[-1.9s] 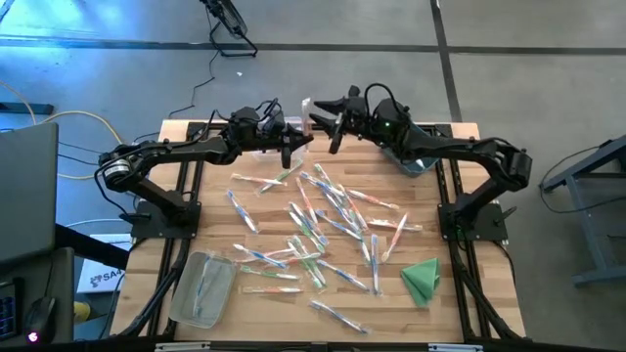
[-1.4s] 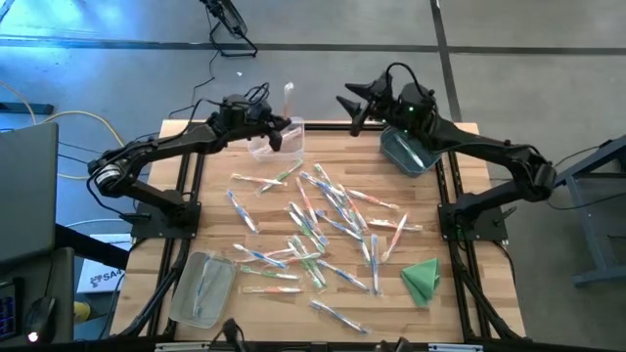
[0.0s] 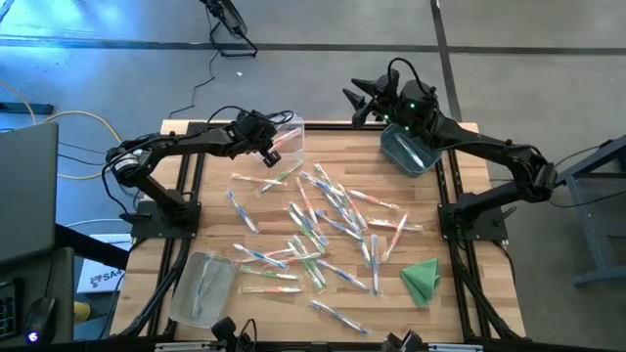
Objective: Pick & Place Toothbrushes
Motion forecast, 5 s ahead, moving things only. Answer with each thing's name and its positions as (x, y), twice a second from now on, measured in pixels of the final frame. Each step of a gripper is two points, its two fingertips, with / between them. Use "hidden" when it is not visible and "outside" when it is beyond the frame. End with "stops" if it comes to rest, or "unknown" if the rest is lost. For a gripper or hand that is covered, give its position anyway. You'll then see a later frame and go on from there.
robot's left gripper: (271, 139)/(272, 140) (270, 137)/(274, 143) (269, 136)/(274, 141) (275, 119)/(279, 124) (269, 127)/(269, 127) (254, 156)/(254, 157) (252, 161)/(252, 162) (247, 168)/(247, 168) (266, 150)/(266, 151) (263, 147)/(263, 147) (243, 141)/(243, 141)
robot's right gripper: (344, 90)/(351, 81) (344, 90)/(351, 81) (344, 90)/(351, 81) (344, 90)/(351, 82) (343, 94)/(351, 85) (344, 94)/(351, 85) (343, 94)/(351, 85) (343, 95)/(351, 86) (344, 110)/(351, 101) (342, 113)/(348, 105) (335, 120)/(342, 111)

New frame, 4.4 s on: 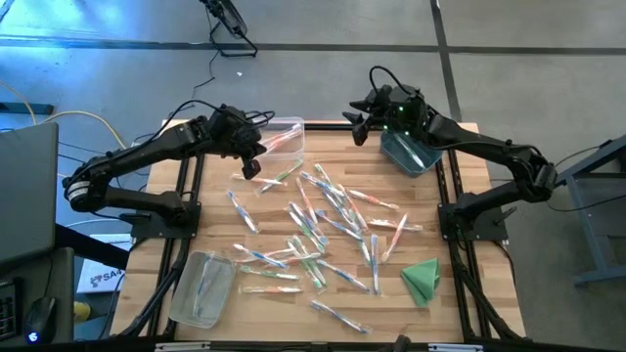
green wrapped toothbrush: (330, 184) (330, 184) (330, 184) (330, 184) (330, 184) (330, 184) (330, 184) (330, 182) (334, 171) (350, 141) (374, 127)
robot's left gripper: (265, 149)/(265, 150) (248, 145)/(248, 145) (221, 129)/(221, 129) (217, 128)/(217, 128) stops
robot's right gripper: (343, 113)/(349, 105) (337, 117)/(344, 109) (319, 132)/(326, 125) (315, 156)/(323, 151) (315, 168)/(322, 163) (315, 171)/(323, 167) (316, 172)/(322, 168) (318, 168)/(319, 168) (317, 148)/(317, 147) (338, 116)/(339, 115) (367, 114)/(368, 113)

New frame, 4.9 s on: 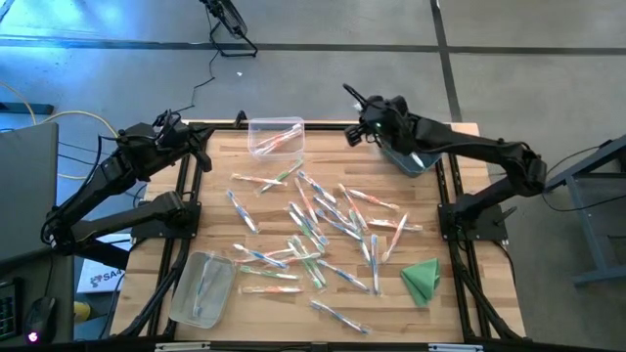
green wrapped toothbrush: (369, 123) (396, 140) (405, 147) (406, 150) (406, 153) (406, 157) stops
robot's right gripper: (361, 112)/(362, 112) (387, 118)/(388, 118) (395, 129)/(396, 129) (399, 137)/(399, 137) (399, 142)/(400, 142) (400, 142)/(405, 138) (404, 138)/(407, 136) (401, 130)/(402, 130) (382, 129)/(382, 129) (359, 135)/(359, 135) (352, 146)/(352, 145)

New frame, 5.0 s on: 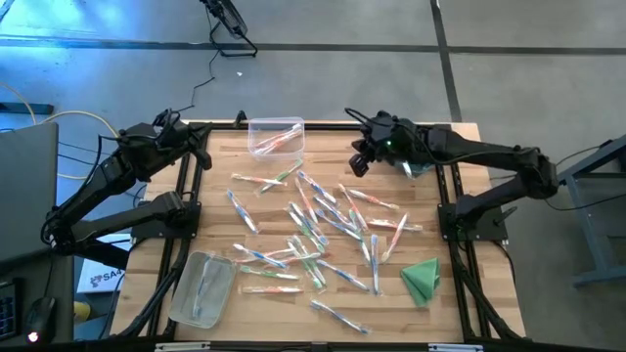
robot's right gripper: (352, 146)/(352, 145) (349, 156)/(349, 156) (347, 164)/(347, 164) (347, 166)/(347, 166) (353, 177)/(354, 177) (356, 185)/(359, 180) (357, 180)/(359, 176) (344, 171)/(346, 167) (327, 170)/(329, 165) (314, 174)/(316, 169) (313, 186)/(315, 183)

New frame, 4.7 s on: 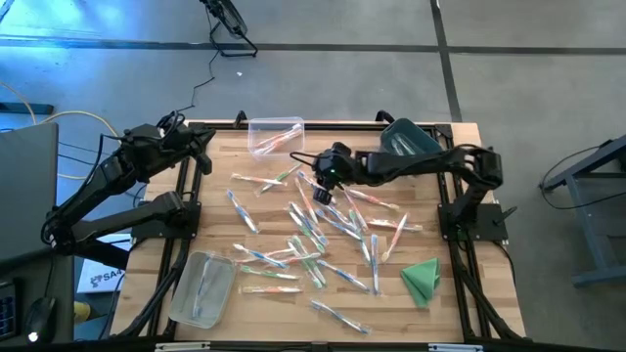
blue wrapped toothbrush: (317, 187) (317, 187) (317, 187) (317, 188) (316, 188) (315, 188) (315, 188) (314, 188) (312, 181) (311, 165) (310, 147)
robot's right gripper: (313, 176)/(315, 172) (313, 188)/(315, 185) (315, 188)/(317, 184) (314, 191)/(316, 188) (314, 192)/(316, 189) (314, 191)/(315, 190) (314, 191)/(315, 191) (314, 191)/(314, 191) (311, 182)/(311, 182) (312, 166)/(312, 166) (315, 149)/(315, 148)

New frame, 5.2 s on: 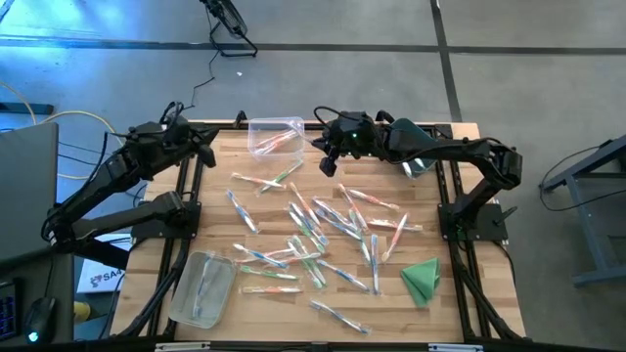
blue wrapped toothbrush: (306, 140) (308, 122) (306, 119) (306, 117) stops
robot's left gripper: (220, 128)/(220, 128) (242, 124)/(242, 124) (266, 118)/(266, 118) (273, 115)/(273, 115) (270, 106)/(270, 106) (267, 103)/(272, 109) (267, 103)/(273, 109) (268, 103)/(273, 108) (276, 104)/(278, 110) (293, 108)/(295, 116) (294, 107)/(295, 116)
robot's right gripper: (313, 142)/(313, 142) (314, 128)/(314, 127) (313, 125)/(313, 124) (311, 120)/(312, 120) (311, 118)/(311, 118) (310, 115)/(310, 114) (310, 114)/(310, 114) (309, 112)/(310, 112) (307, 115)/(307, 115) stops

